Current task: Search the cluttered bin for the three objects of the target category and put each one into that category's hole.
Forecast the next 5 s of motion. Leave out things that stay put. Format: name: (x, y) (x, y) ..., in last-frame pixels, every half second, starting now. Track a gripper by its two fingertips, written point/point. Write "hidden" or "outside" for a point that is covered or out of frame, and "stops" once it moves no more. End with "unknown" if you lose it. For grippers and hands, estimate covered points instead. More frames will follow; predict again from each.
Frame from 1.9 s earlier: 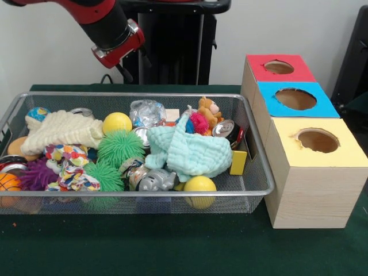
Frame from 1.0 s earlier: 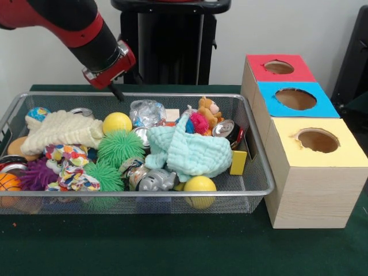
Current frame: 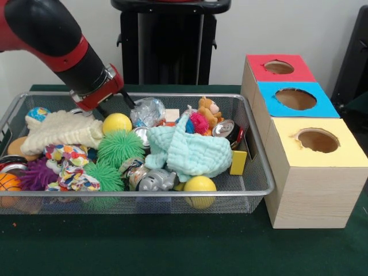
gripper: (129, 112)/(115, 123) (122, 117)/(107, 128) (120, 116)/(105, 127) (121, 110)/(106, 121) (130, 98)/(115, 110) (144, 96)/(131, 107) (148, 100)/(134, 112) (147, 100)/(134, 111) (149, 99)/(135, 111) (152, 99)/(139, 111) (152, 100)/(138, 112)

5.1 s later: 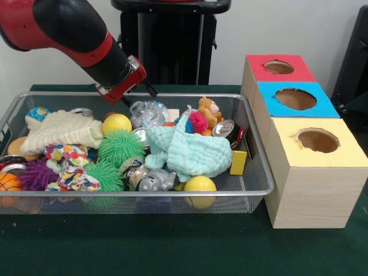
crushed clear plastic bottle: (149, 115) (149, 115) (151, 116) (154, 118) (159, 118) (158, 118) (155, 119) (157, 122) stops
gripper: (152, 101)/(138, 112) (151, 101)/(137, 112) (148, 108)/(133, 119) (150, 116)/(135, 126) (147, 124)/(147, 124) (157, 119)/(157, 119) (162, 115)/(162, 115) (173, 105)/(157, 116) (169, 102)/(153, 113) (177, 101)/(161, 111) (189, 98)/(173, 109)

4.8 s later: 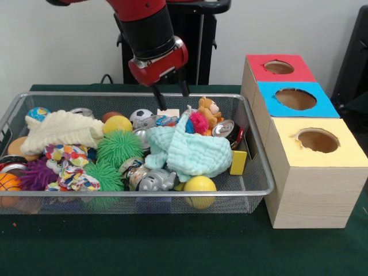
crushed clear plastic bottle: (157, 123) (157, 123) (157, 123) (157, 123) (158, 124) (157, 123) (158, 118) (161, 118) (166, 114) (169, 111) (176, 106)
gripper: (183, 99)/(167, 110) (194, 96)/(179, 106) (198, 96)/(183, 107) (193, 106)/(177, 117) (180, 111)/(163, 123) (168, 116)/(151, 127) (166, 119)/(151, 130) (172, 120)/(158, 131) (174, 124)/(168, 129) (178, 124)/(172, 129) (182, 119)/(176, 125)

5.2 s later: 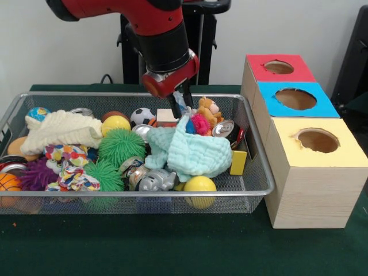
crushed clear plastic bottle: (181, 102) (187, 95) (202, 76) (257, 46) (315, 21) (318, 31) (299, 49) (289, 61) (295, 68) (301, 70) (285, 81)
gripper: (187, 112)/(182, 117) (191, 101)/(186, 106) (210, 85)/(204, 90) (272, 57)/(268, 61) (334, 28)/(331, 31) (336, 36)/(333, 39) (309, 54)/(306, 57) (295, 67)/(291, 69) (306, 75)/(303, 78) (313, 81)/(310, 83) (306, 87)/(306, 87)

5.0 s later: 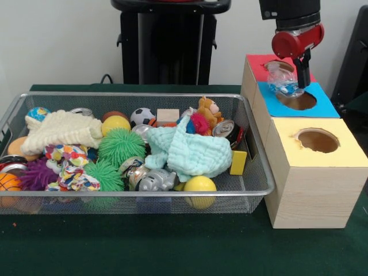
gripper: (306, 87)/(306, 87) (306, 87)/(306, 87) (312, 87)/(312, 87) (312, 82)/(312, 82) (314, 77)/(314, 77) (324, 74)/(324, 74) (320, 74)/(320, 74) (279, 85)/(279, 85) (217, 91)/(217, 91) (137, 94)/(137, 94) (78, 98)/(78, 98)

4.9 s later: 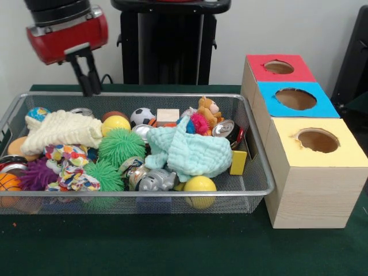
gripper: (88, 97)/(88, 97) (40, 96)/(31, 99) (41, 90)/(16, 98) (64, 88)/(42, 97) (80, 103)/(59, 112) (78, 116)/(58, 125) (75, 118)/(57, 126) (83, 111)/(66, 120) (82, 107)/(65, 116) (81, 110)/(64, 118) (77, 114)/(59, 123)

